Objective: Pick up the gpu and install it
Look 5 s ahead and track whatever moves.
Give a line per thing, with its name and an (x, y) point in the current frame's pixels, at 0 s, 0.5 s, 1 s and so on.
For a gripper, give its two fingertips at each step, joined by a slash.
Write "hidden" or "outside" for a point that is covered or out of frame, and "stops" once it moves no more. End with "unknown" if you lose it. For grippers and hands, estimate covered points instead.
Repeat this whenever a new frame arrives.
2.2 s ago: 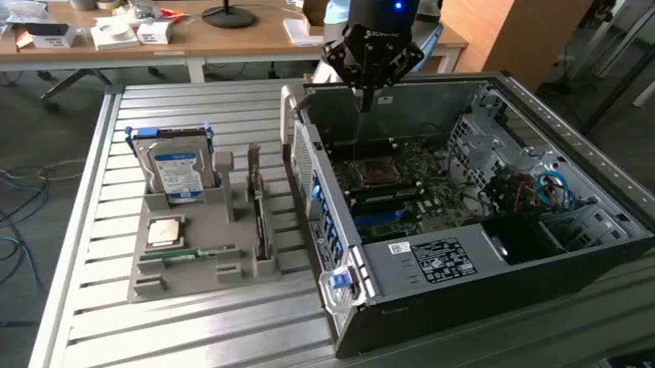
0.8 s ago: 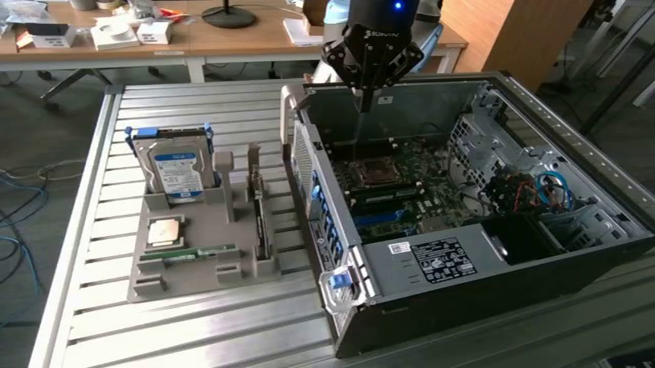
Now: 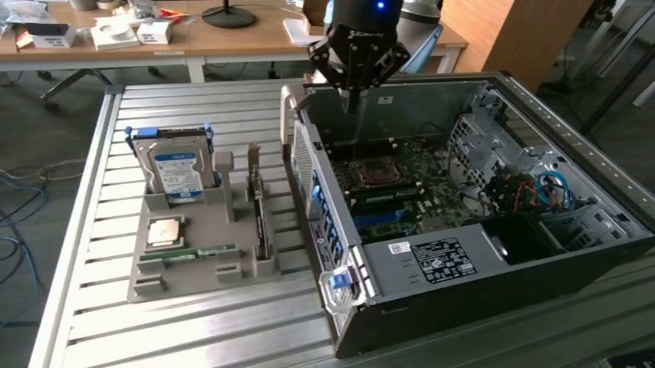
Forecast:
gripper: (347, 108)/(347, 108) (335, 109)/(335, 109) (324, 110)/(323, 110) (314, 110)/(313, 110) (303, 111)/(303, 111) (292, 112)/(292, 112) (280, 113)/(280, 113) (269, 115)/(268, 115) (261, 116)/(260, 116) stops

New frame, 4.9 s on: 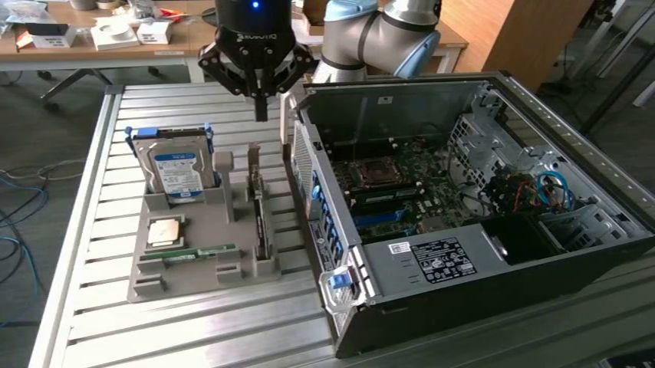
gripper: (261, 117)/(260, 117) (260, 120)/(260, 120) (260, 124)/(260, 125) (260, 129)/(260, 129) (261, 133)/(260, 133) (262, 138)/(261, 138) (262, 142)/(262, 142) (261, 143)/(261, 143) stops

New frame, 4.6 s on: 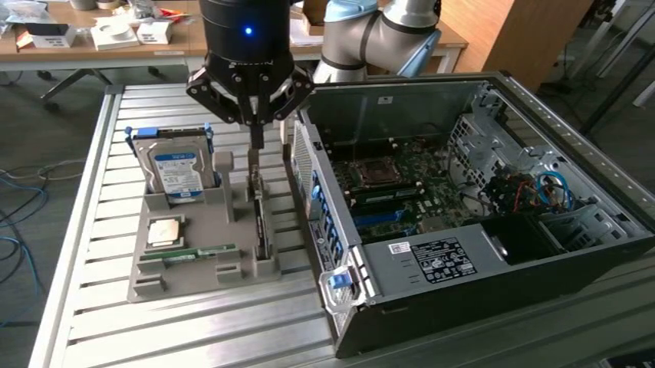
gripper: (257, 144)/(256, 144) (257, 145)/(256, 145) (257, 145)/(256, 145) (257, 145)/(256, 145) (265, 144)/(248, 145) (268, 144)/(246, 145) (268, 149)/(246, 150) (268, 154)/(247, 155) (268, 159)/(247, 161) (268, 164)/(247, 166) (268, 169)/(248, 171)

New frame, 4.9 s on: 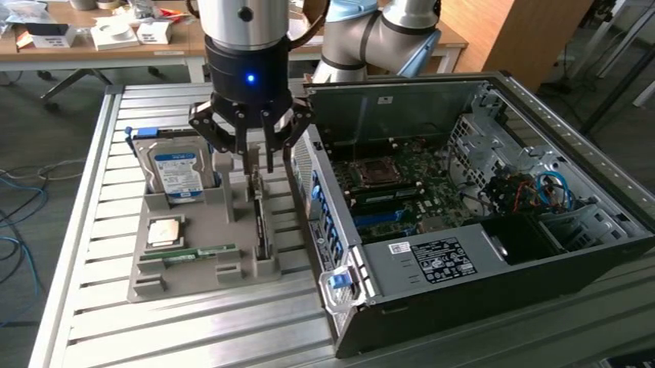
gripper: (268, 168)/(248, 170) (268, 173)/(248, 175) (268, 175)/(248, 177) (268, 175)/(248, 177) (269, 175)/(248, 177) (271, 175)/(246, 177) (271, 178)/(246, 180) (271, 183)/(246, 185) (271, 187)/(247, 189) (271, 191)/(247, 193) (271, 195)/(248, 197)

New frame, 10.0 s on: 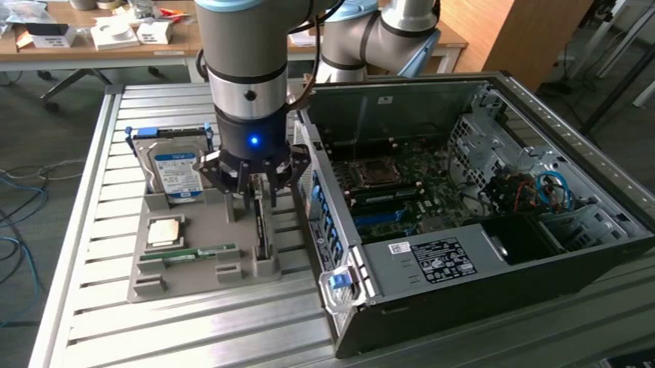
gripper: (272, 201)/(248, 204) (272, 204)/(249, 207) (272, 208)/(249, 210) (272, 209)/(249, 211) (271, 211)/(249, 213) stops

